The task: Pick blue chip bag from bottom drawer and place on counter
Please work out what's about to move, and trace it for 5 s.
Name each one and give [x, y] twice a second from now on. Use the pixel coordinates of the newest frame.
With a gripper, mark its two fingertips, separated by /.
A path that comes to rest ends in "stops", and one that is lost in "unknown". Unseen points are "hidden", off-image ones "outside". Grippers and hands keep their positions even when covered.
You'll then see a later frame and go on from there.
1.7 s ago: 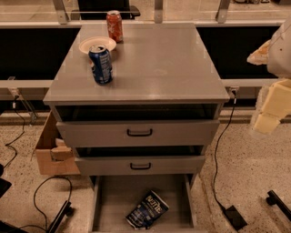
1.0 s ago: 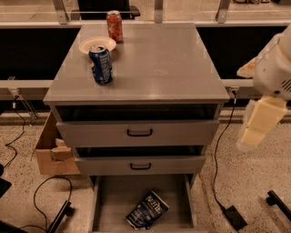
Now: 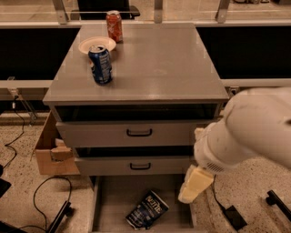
robot gripper with yellow fingers: [183, 200]/[196, 132] [176, 209]/[196, 147] [168, 218]/[196, 162] [155, 224]/[178, 174] [141, 230]/[161, 186] [139, 223]/[154, 186] [140, 218]/[153, 185] [145, 215]/[156, 183] [156, 213]/[167, 180] [157, 212]/[166, 180] [156, 213]/[163, 181]

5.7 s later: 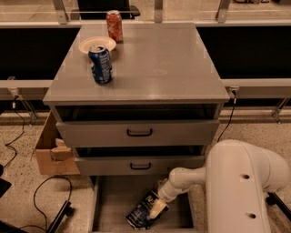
blue chip bag: [147, 210] [147, 210] [147, 211] [143, 213] [142, 214] [148, 211] [160, 205] [179, 196] [195, 187] [196, 188] [203, 192]
robot gripper with yellow fingers: [152, 216]/[158, 183] [150, 221]/[154, 189] [148, 223]/[150, 195] [144, 221]/[145, 201] [142, 219]/[143, 204] [149, 212]/[148, 198] [162, 205]/[160, 191] [180, 195]/[178, 182] [196, 187]/[193, 173] [197, 187]/[195, 174] [205, 192]/[203, 177]

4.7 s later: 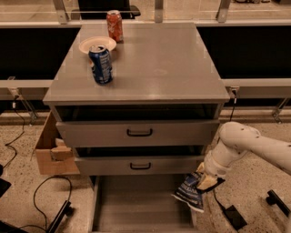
blue chip bag: [197, 188] [205, 193] [213, 171] [224, 131] [236, 81] [231, 56] [213, 51] [199, 66] [195, 65] [195, 66] [194, 68]
robot gripper with yellow fingers: [198, 187]/[196, 174] [206, 192]/[204, 176] [214, 170]/[213, 152] [223, 131]/[225, 112] [232, 81]/[239, 61] [229, 57]/[235, 40] [213, 51]/[219, 37] [199, 67]/[205, 53] [195, 68]/[202, 54] [195, 70]/[203, 54] [194, 75]/[204, 53]

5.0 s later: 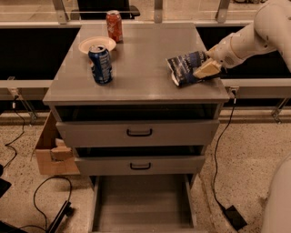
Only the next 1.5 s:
blue chip bag: [194, 68] [195, 76] stops
robot gripper with yellow fingers: [194, 75]/[204, 53] [194, 84]/[206, 44] [206, 67]/[222, 20] [218, 53]/[236, 2]

